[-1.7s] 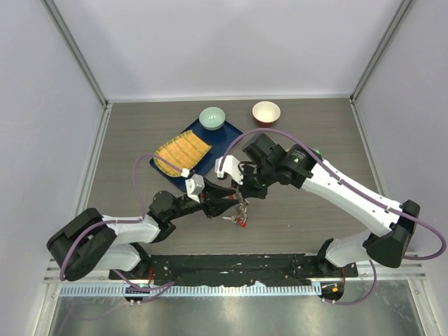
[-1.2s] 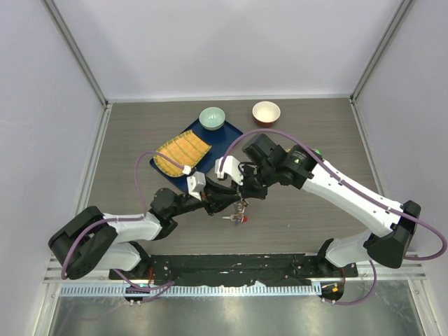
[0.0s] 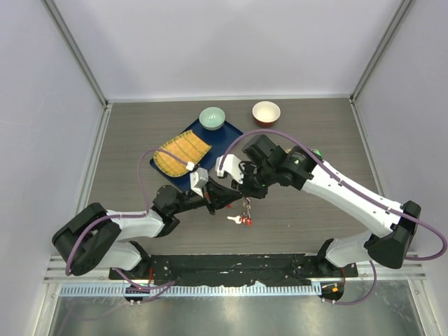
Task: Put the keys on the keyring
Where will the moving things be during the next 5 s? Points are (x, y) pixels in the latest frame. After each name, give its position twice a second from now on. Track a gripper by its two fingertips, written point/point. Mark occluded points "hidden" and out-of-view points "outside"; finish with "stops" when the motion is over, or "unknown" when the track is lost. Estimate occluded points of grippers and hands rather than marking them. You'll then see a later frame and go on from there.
red-handled metal keyring holder with tagged keys: (242, 207) (239, 203) (237, 200) (236, 199) (235, 198) (234, 197) (233, 197) (234, 198) (235, 199) stops
robot's left gripper: (242, 194)/(242, 194) (238, 188)/(238, 188) (236, 186)/(236, 186) (236, 186)/(236, 186) (235, 185)/(235, 185) (234, 185)/(234, 185) (234, 186)/(234, 186) (234, 185)/(234, 186) (234, 187)/(234, 187) (236, 187)/(236, 187) (237, 189)/(237, 189)
robot's right gripper: (244, 195)/(245, 192) (252, 187)/(256, 179) (245, 188)/(249, 181) (246, 181)/(249, 175) (240, 189)/(241, 184) (239, 188)/(240, 186) (238, 188)/(238, 188) (239, 192)/(239, 191) (241, 191)/(241, 187) (242, 192)/(241, 188) (241, 192)/(241, 192)

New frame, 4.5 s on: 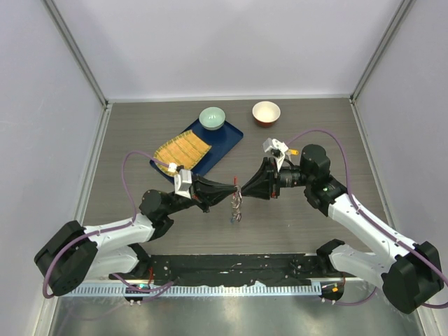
robot's left gripper: (236, 187)/(236, 187) (237, 189)/(237, 189) (240, 190)/(240, 190) (241, 192)/(241, 192) (242, 189)/(242, 194) (231, 177)/(237, 198) (226, 181)/(235, 198) (231, 191)/(235, 201) (234, 193)/(237, 202) (238, 197)/(238, 197) (234, 195)/(234, 195)

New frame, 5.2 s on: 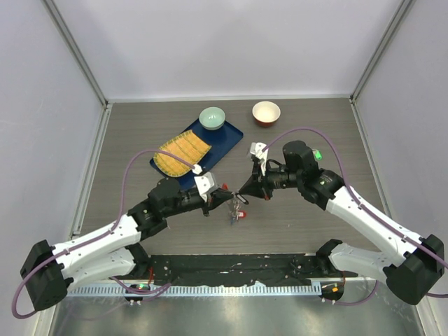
robot's left gripper: (233, 195)/(233, 195) (228, 196)/(229, 196) (231, 191)/(235, 201) (238, 187)/(242, 196) (238, 193)/(241, 199) (240, 193)/(242, 198) (240, 195)/(240, 195) (237, 194)/(237, 194) (233, 193)/(233, 193) (230, 196)/(230, 196) (228, 196)/(228, 196)

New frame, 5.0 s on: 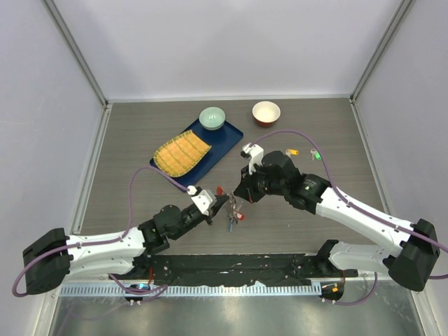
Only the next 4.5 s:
red-handled metal keyring holder with tagged keys: (232, 206) (244, 189) (246, 179) (258, 166) (251, 176) (246, 184) stops
robot's left gripper: (228, 196)/(229, 196) (218, 188)/(227, 197) (205, 183)/(222, 196) (184, 181)/(209, 189) (168, 182)/(194, 186) (169, 184)/(195, 188) (167, 182)/(190, 178) (138, 177)/(156, 162) (107, 178)/(131, 166) (109, 177)/(134, 167)
robot's right gripper: (237, 191)/(237, 191) (246, 175)/(246, 174) (257, 160)/(257, 160) (268, 146)/(268, 146) (247, 197)/(247, 197) (260, 203)/(263, 202) (275, 178)/(299, 178) (315, 153)/(345, 159) (340, 156)/(371, 166) (339, 158)/(369, 167)

